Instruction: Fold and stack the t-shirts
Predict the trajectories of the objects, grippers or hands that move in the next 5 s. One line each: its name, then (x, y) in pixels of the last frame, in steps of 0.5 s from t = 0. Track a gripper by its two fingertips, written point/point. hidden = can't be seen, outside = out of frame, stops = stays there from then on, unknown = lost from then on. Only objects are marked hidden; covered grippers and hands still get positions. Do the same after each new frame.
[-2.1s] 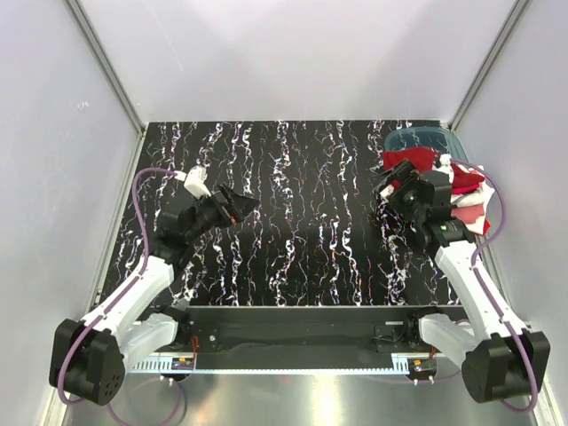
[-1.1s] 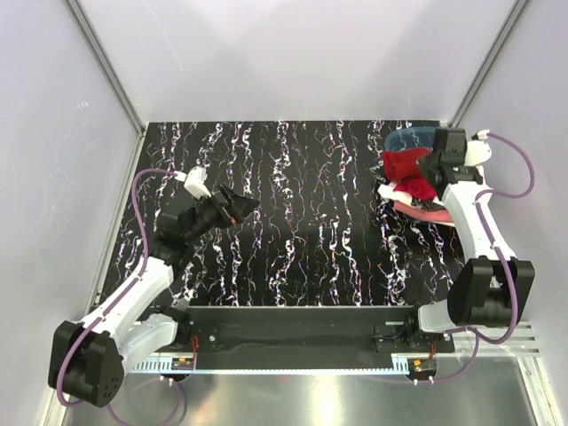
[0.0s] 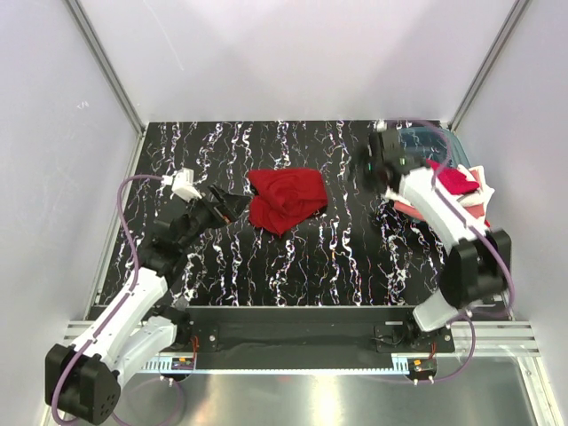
dark red t-shirt: (286, 199) (286, 199) (286, 199) (286, 199) (286, 199) (286, 199) (289, 198) (292, 202) (288, 214) stops
robot's left gripper: (230, 204)/(250, 197) (244, 212)/(263, 205) (246, 213)/(260, 209) (256, 213)/(256, 213) (249, 213)/(258, 210) (253, 212)/(258, 210) (254, 204)/(254, 204) (223, 203)/(223, 203) (225, 199)/(225, 199) (228, 199)/(228, 199) (229, 201)/(229, 201)
robot's right gripper: (344, 180)/(364, 187) (306, 198)/(319, 200) (303, 201)/(316, 203) (292, 202)/(309, 202) (274, 205)/(291, 202) (277, 208)/(292, 205) (292, 200)/(292, 200) (355, 178)/(372, 188) (282, 189)/(300, 187) (260, 217)/(275, 209) (276, 208)/(276, 208)

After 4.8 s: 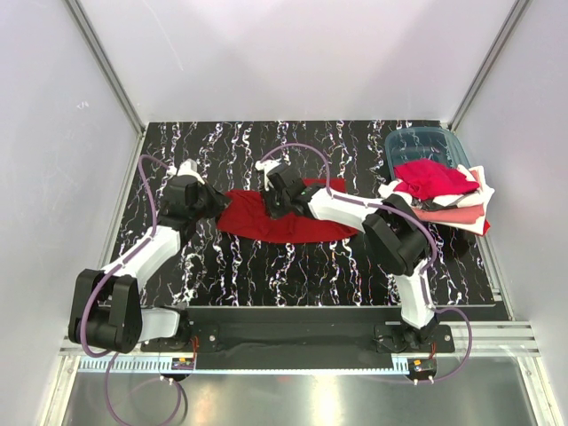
dark red t-shirt: (288, 214) (296, 204) (289, 202) (275, 181) (340, 208) (325, 227) (290, 241) (267, 227) stops
robot's left gripper: (229, 199)/(229, 199) (224, 200)/(224, 200) (211, 192)/(211, 192) (151, 149)/(151, 149) (178, 174)/(178, 174) (221, 191)/(221, 191) (213, 207)/(213, 207) (169, 181)/(181, 157) (190, 231)/(204, 209) (203, 230)/(222, 215) (205, 225)/(224, 212)
robot's right gripper: (268, 213)/(268, 212) (361, 167)/(361, 167) (375, 137)/(375, 137) (422, 107)/(422, 107) (533, 123)/(533, 123) (404, 93)/(404, 93) (296, 110)/(296, 110) (288, 114)/(308, 116) (339, 182)/(365, 187) (346, 224)/(368, 231) (334, 223)/(346, 225)

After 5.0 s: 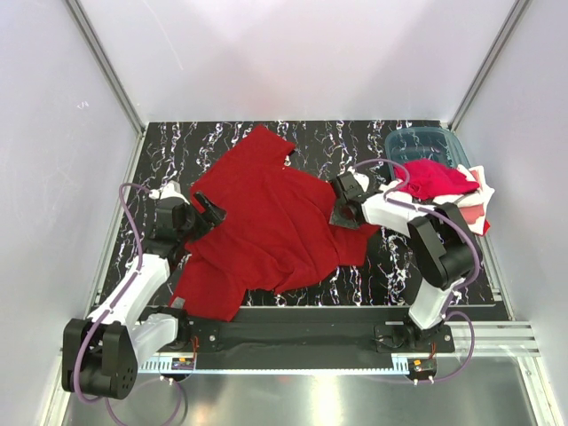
dark red t-shirt: (265, 226) (261, 216) (262, 212) (263, 211) (262, 211) (254, 207) (254, 207) (254, 207) (255, 207) (261, 210) (265, 210)
robot's left gripper: (205, 225)/(224, 212) (206, 224)/(225, 211) (206, 225)/(225, 212) (201, 238)/(219, 225) (196, 240)/(207, 230) (202, 227)/(216, 218) (235, 221)/(251, 219) (245, 218)/(262, 217) (243, 221)/(260, 220) (254, 221)/(271, 222) (268, 223)/(285, 227)
robot's right gripper: (336, 223)/(344, 225) (338, 166)/(338, 166) (336, 183)/(354, 186) (332, 217)/(348, 222) (334, 222)/(334, 222) (289, 173)/(306, 173) (313, 200)/(327, 200) (310, 194)/(323, 195) (318, 202)/(318, 202) (353, 169)/(353, 169) (337, 169)/(349, 173)

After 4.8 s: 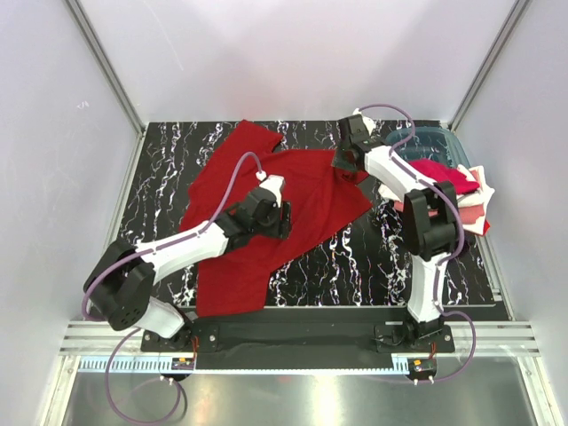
dark red t-shirt: (265, 210) (265, 210) (265, 210) (265, 210) (266, 210) (268, 210) (270, 209) (268, 209) (262, 195) stops
robot's left gripper: (273, 223)/(290, 227) (249, 220)/(270, 221) (218, 219)/(237, 213) (214, 218)/(232, 211) (207, 218)/(223, 210) (196, 232)/(218, 218) (191, 240)/(212, 227) (203, 226)/(203, 226) (200, 192)/(200, 192) (192, 205)/(205, 190) (175, 234)/(190, 213)
robot's right gripper: (337, 165)/(343, 167) (345, 188)/(369, 195) (354, 196)/(369, 202) (361, 200)/(375, 206) (369, 204)/(369, 204) (383, 190)/(383, 190) (382, 191)/(382, 191) (374, 193)/(374, 193) (369, 199)/(369, 199) (366, 198)/(366, 198) (363, 196)/(363, 196)

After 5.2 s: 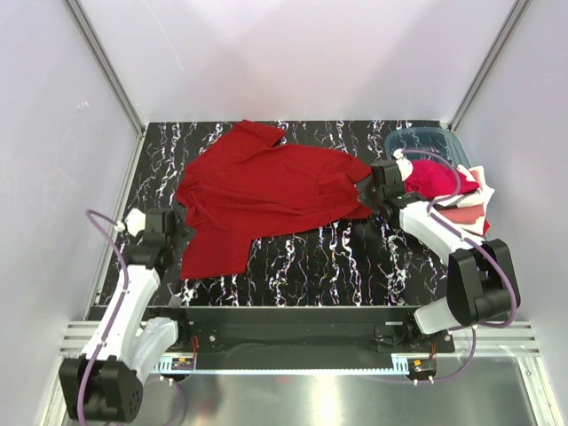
dark red t-shirt: (262, 195) (262, 195) (262, 195) (262, 195) (262, 195) (266, 191) (270, 194) (284, 197) (285, 192) (286, 188) (286, 186)
robot's left gripper: (173, 254)/(188, 233) (177, 270)/(192, 251) (177, 271)/(192, 256) (179, 271)/(192, 259) (191, 259)/(191, 259) (188, 230)/(188, 230) (197, 221)/(197, 221) (197, 210)/(197, 210) (209, 192)/(209, 192) (208, 177)/(208, 177) (213, 161)/(213, 161)
robot's right gripper: (363, 196)/(363, 196) (363, 196)/(363, 196) (363, 196)/(363, 196) (364, 196)/(364, 196) (364, 196)/(364, 196) (373, 200)/(373, 200) (379, 219)/(379, 219) (385, 254)/(385, 254) (391, 236)/(391, 236) (386, 220)/(386, 220) (389, 214)/(389, 214)

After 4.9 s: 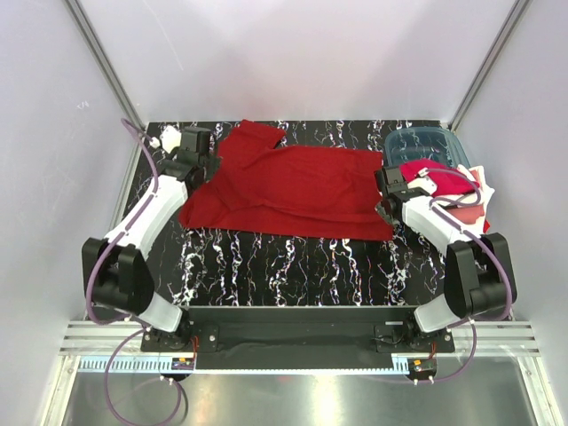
robot's left gripper: (213, 164)/(213, 164) (210, 150)/(225, 130) (197, 202)/(211, 184) (190, 228)/(204, 211) (186, 230)/(198, 213) (185, 234)/(194, 221) (179, 231)/(179, 231) (171, 240)/(180, 222) (190, 250)/(199, 235) (197, 232)/(197, 231) (194, 222)/(194, 222)
robot's right gripper: (388, 215)/(388, 215) (381, 196)/(394, 212) (362, 211)/(374, 220) (365, 234)/(379, 244) (378, 232)/(378, 232) (382, 229)/(382, 229) (384, 229)/(384, 229) (384, 229)/(384, 229) (384, 229)/(384, 229) (384, 229)/(384, 229) (383, 218)/(383, 218)

